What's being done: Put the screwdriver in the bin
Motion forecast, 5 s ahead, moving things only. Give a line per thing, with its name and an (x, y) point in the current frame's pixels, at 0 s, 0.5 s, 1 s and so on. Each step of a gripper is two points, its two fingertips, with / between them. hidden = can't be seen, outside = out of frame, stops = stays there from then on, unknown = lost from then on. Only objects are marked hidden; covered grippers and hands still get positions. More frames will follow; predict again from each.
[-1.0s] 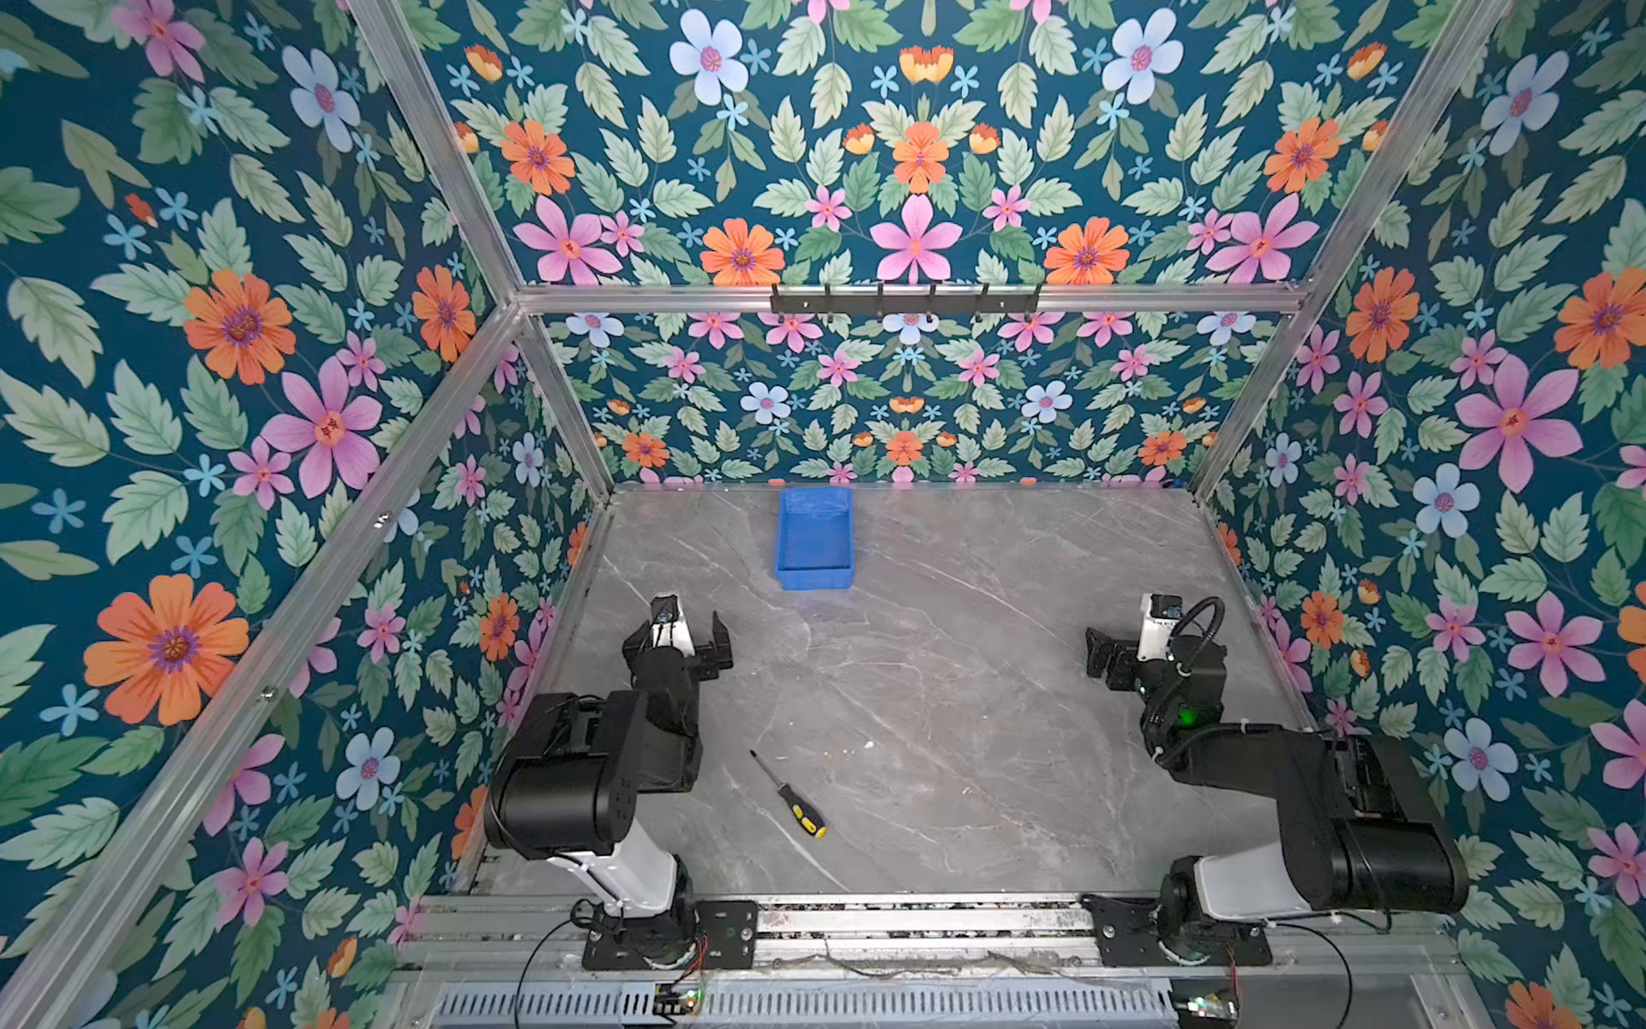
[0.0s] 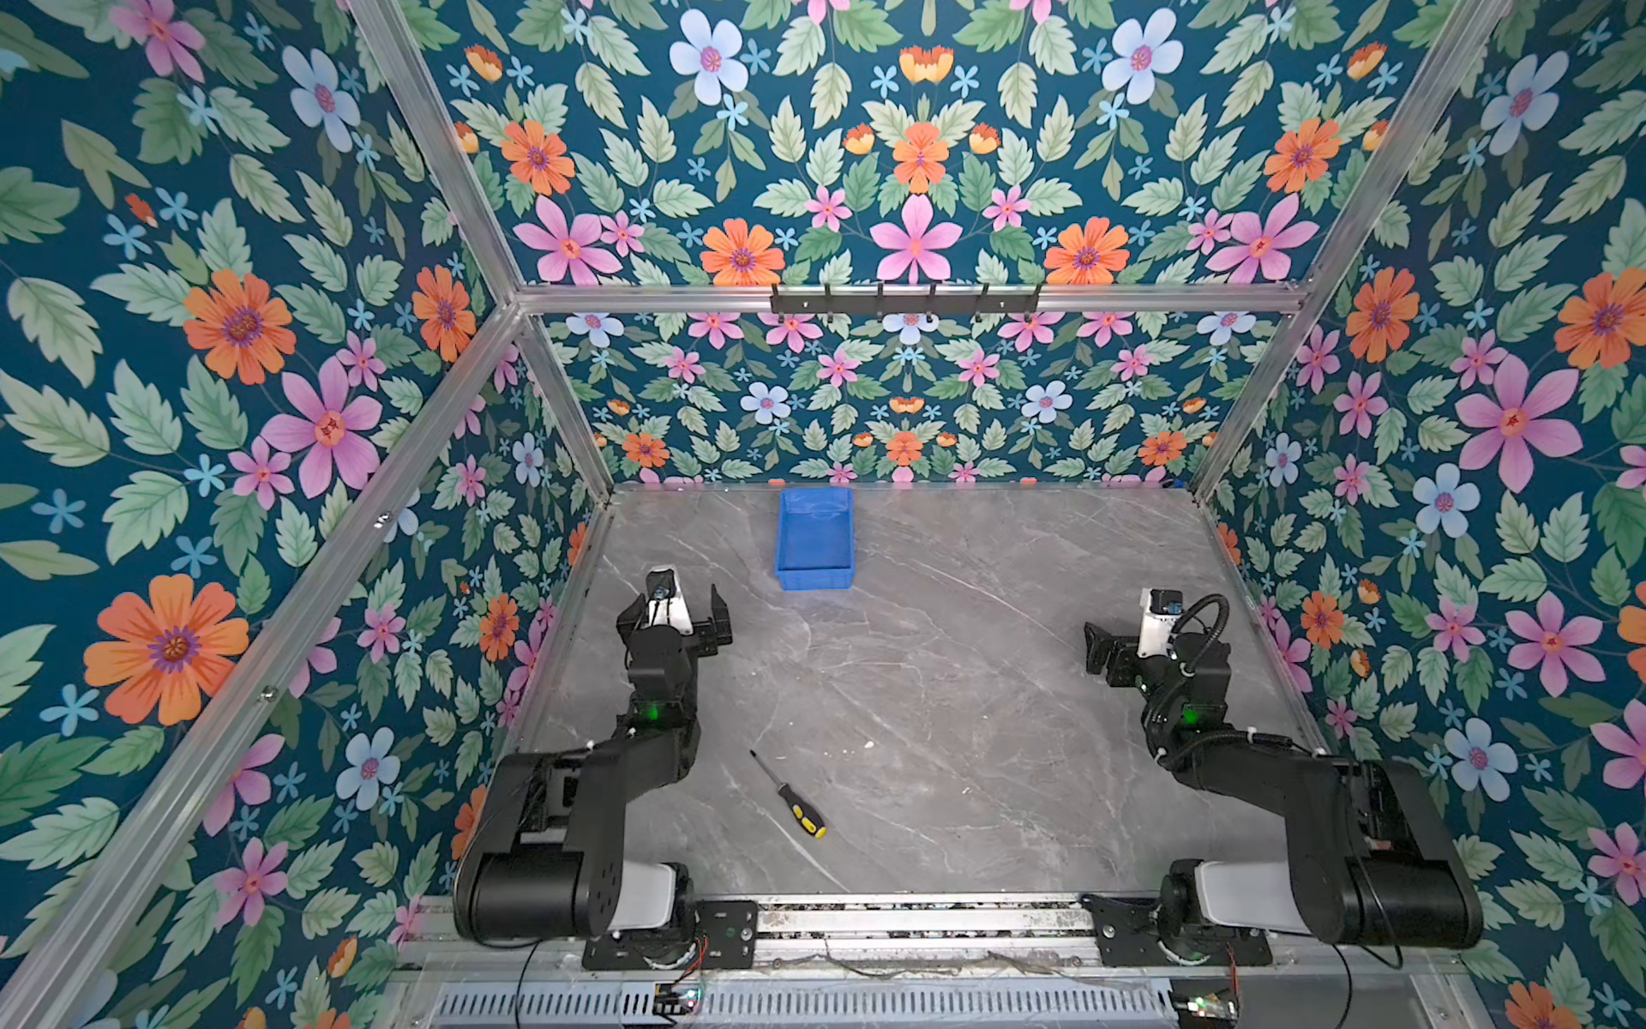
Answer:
black and yellow screwdriver: (795, 803) (795, 803) (795, 803) (795, 803) (795, 803) (795, 803) (793, 795) (790, 788) (788, 761) (795, 690) (804, 598)
left gripper: (638, 597)/(712, 587) (676, 602)/(759, 592) (715, 700)/(784, 700) (730, 803)/(797, 751) (743, 813)/(802, 774) (754, 818)/(800, 787) (763, 805)/(797, 783) (773, 792)/(793, 779) (777, 762)/(792, 754) (785, 692)/(800, 684) (793, 598)/(809, 593)
right gripper: (1085, 623)/(1144, 623) (1042, 620)/(1101, 612) (970, 700)/(1024, 674) (921, 779)/(962, 738) (913, 777)/(957, 736) (908, 774)/(952, 733) (908, 776)/(952, 735) (908, 779)/(952, 737) (904, 776)/(950, 734) (915, 735)/(966, 702) (914, 703)/(968, 674)

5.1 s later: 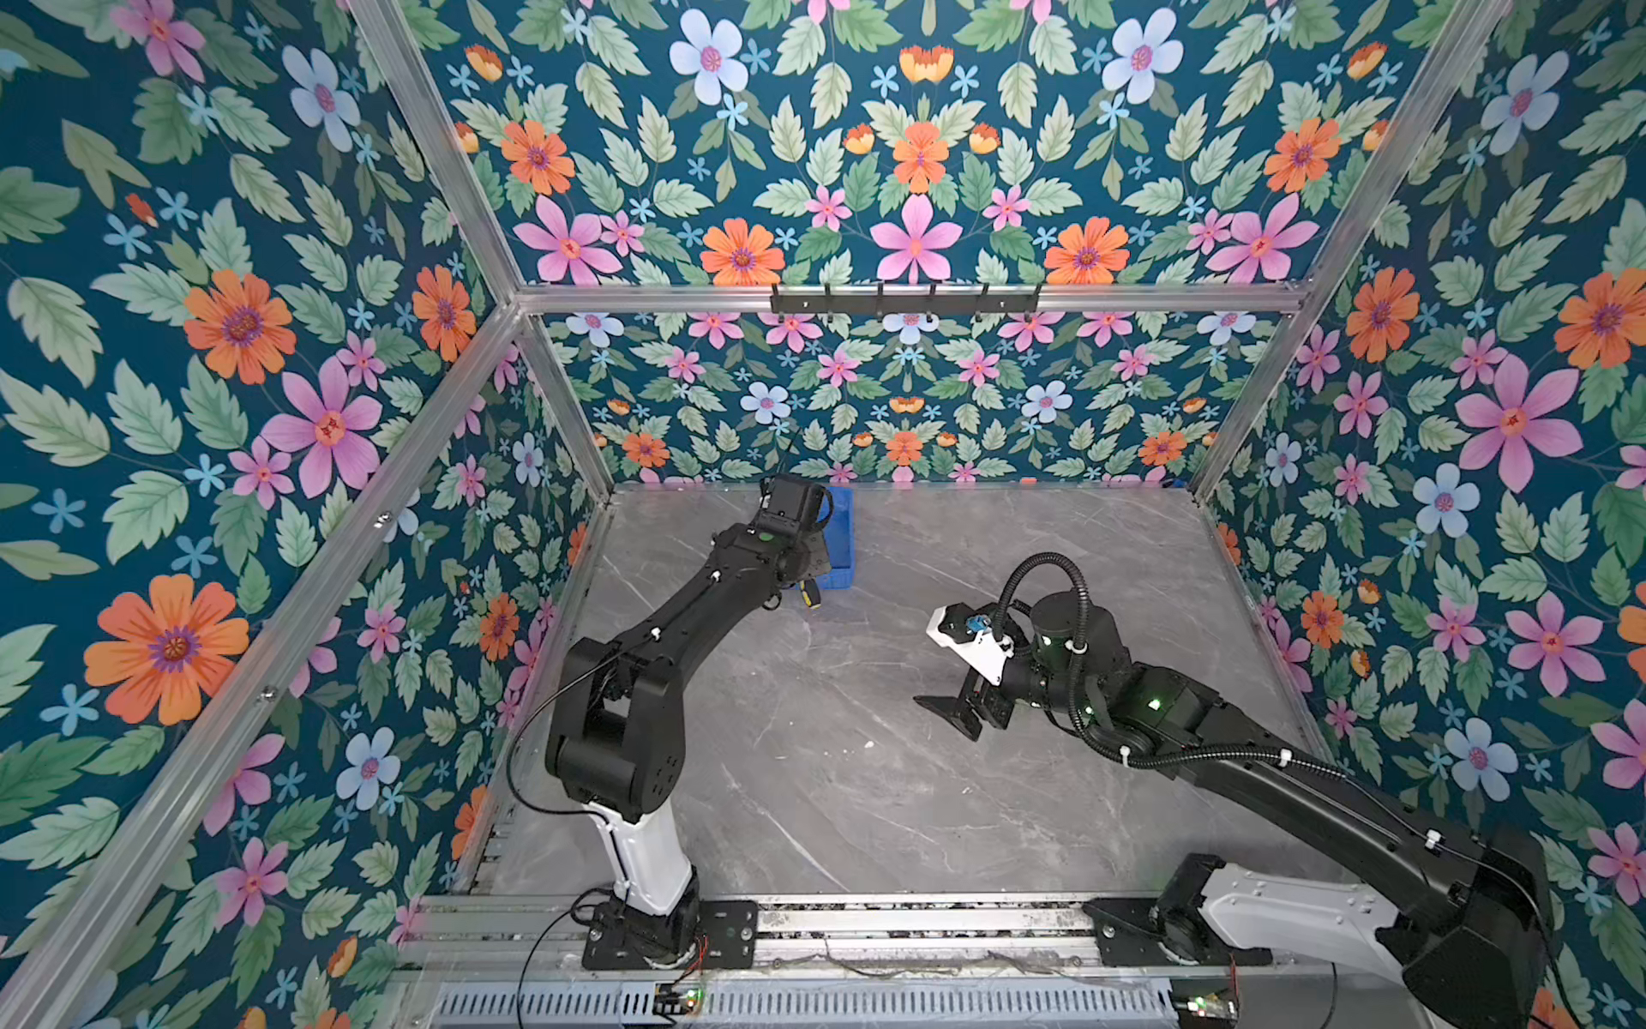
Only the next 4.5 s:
black and yellow screwdriver: (805, 579) (813, 567) (820, 555) stops
left gripper: (795, 579)/(810, 574) (802, 567)/(818, 562) (810, 555)/(825, 550) (802, 552)/(836, 537) (787, 535)/(836, 520) (730, 557)/(796, 553) (681, 595)/(753, 588) (640, 623)/(717, 612) (633, 633)/(702, 617) (640, 620)/(710, 610)
right gripper: (913, 697)/(967, 669) (912, 689)/(967, 661) (911, 680)/(967, 654) (911, 674)/(968, 649) (916, 661)/(975, 638) (1009, 618)/(1072, 610) (1074, 613)/(1137, 614) (1103, 635)/(1163, 638) stops

